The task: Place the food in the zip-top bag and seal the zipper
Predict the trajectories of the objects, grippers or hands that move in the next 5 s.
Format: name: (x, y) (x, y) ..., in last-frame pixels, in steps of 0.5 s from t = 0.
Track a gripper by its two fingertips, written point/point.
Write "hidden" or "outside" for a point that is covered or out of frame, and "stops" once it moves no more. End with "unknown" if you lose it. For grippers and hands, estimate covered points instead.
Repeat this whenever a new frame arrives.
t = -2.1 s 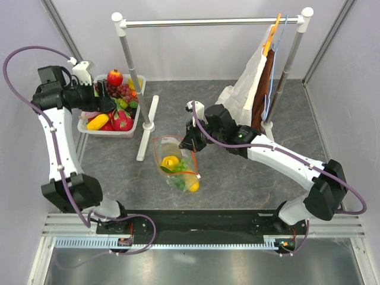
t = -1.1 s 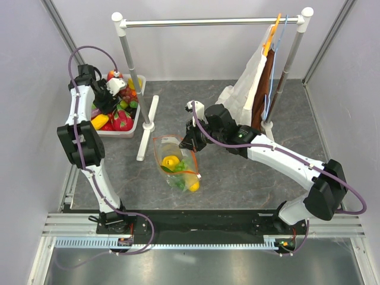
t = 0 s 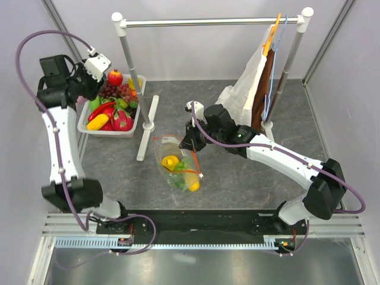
purple eggplant: (87, 94) (152, 124) (174, 134) (174, 146) (177, 169) (178, 177) stops
yellow mango: (97, 122) (97, 122) (97, 122) (97, 122) (97, 122) (97, 122) (97, 122) (97, 122) (98, 119) (106, 102) (169, 148)
robot's left gripper: (95, 79)/(104, 87) (160, 126)/(162, 136) (180, 129)/(182, 140) (180, 138)/(179, 151) (178, 141)/(176, 165) (121, 116)/(134, 126) (93, 110)/(107, 116) (92, 113)/(104, 122) (99, 117)/(105, 121) (104, 98)/(111, 104) (172, 142)/(171, 154)
robot's right gripper: (180, 146)/(180, 146) (179, 148)/(179, 148) (177, 149)/(177, 149) (177, 150)/(177, 150) (176, 152)/(176, 152) stops

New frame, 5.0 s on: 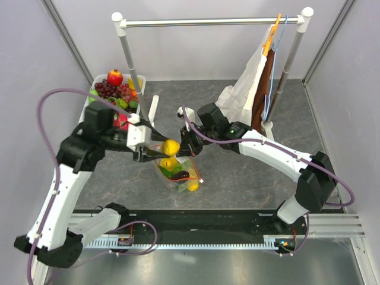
clear zip-top bag with orange zipper: (175, 167) (176, 167) (177, 168) (178, 168) (179, 166) (182, 164) (186, 163) (188, 164) (188, 165) (187, 167) (188, 168)
purple eggplant: (179, 177) (179, 178) (179, 178) hidden hidden (184, 166) (190, 170) (194, 171) stops
yellow mango: (169, 147) (170, 162) (172, 169) hidden hidden hidden (178, 164) (179, 165) stops
green grapes with leaf: (177, 175) (177, 176) (178, 178) hidden (182, 179) (186, 177) (189, 176) (191, 177) stops
yellow corn cob: (192, 183) (192, 183) (192, 183) (192, 183) (194, 180) (197, 175) (202, 174) (205, 176) (206, 176) stops
robot's left gripper: (172, 142)/(171, 154) (174, 148)/(173, 169) (183, 168)/(177, 188) (189, 176)/(186, 188) (189, 180)/(189, 180) (190, 171)/(190, 171) (195, 164)/(195, 164) (198, 162)/(198, 162) (198, 160)/(199, 167) (205, 149)/(204, 162) (212, 157)/(211, 163)
robot's right gripper: (177, 154)/(177, 154) (177, 156)/(177, 156) (176, 154)/(176, 154) (175, 155)/(175, 155) (173, 155)/(180, 148) (191, 143)/(201, 125) (211, 171)/(216, 155) (206, 167)/(209, 156) (206, 161)/(206, 161) stops

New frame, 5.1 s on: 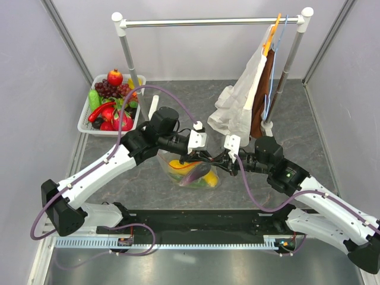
clear zip-top bag with orange zipper: (188, 169) (189, 169) (191, 168) (193, 169) (196, 172) (196, 173) (194, 147) (194, 144) (195, 170) (194, 175) (194, 175)
purple eggplant: (195, 174) (196, 172) (200, 173) (202, 175) (202, 178) (203, 179) (201, 152) (197, 148) (205, 176) (205, 179) (205, 179)
yellow mango: (181, 166) (182, 166) (185, 167) (187, 168) (188, 170) (188, 171) (185, 147) (207, 134) (209, 152) stops
yellow bell pepper: hidden (176, 175) (178, 176) (179, 177) (179, 179) (180, 180) (178, 159) hidden (184, 155) (180, 157) (180, 157)
green grapes with leaf: (191, 179) (192, 178) (194, 177) (196, 178) (196, 180) (196, 180) (195, 158) hidden (197, 159) (197, 163) (197, 163)
yellow corn cob: (208, 177) (210, 178) (212, 178) (214, 179) (214, 180) (215, 180) (212, 154) (197, 142) hidden (187, 179) (187, 179)
robot's left gripper: (211, 159)/(211, 161) (191, 153)/(191, 153) (162, 148)/(162, 148) (153, 148)/(153, 151) (181, 148)/(179, 165) (187, 165)/(187, 166) (192, 131)/(192, 131) (193, 148)/(193, 148) (197, 184)/(197, 188) (185, 140)/(190, 159) (138, 140)/(155, 154)
robot's right gripper: (209, 162)/(209, 162) (212, 161)/(212, 161) (217, 161)/(217, 161) (219, 162)/(219, 162) (218, 164)/(218, 164) (218, 164)/(218, 164) (217, 176)/(224, 153) (218, 177)/(225, 154) (224, 181)/(231, 157) (238, 183)/(246, 158) (261, 164)/(282, 148)

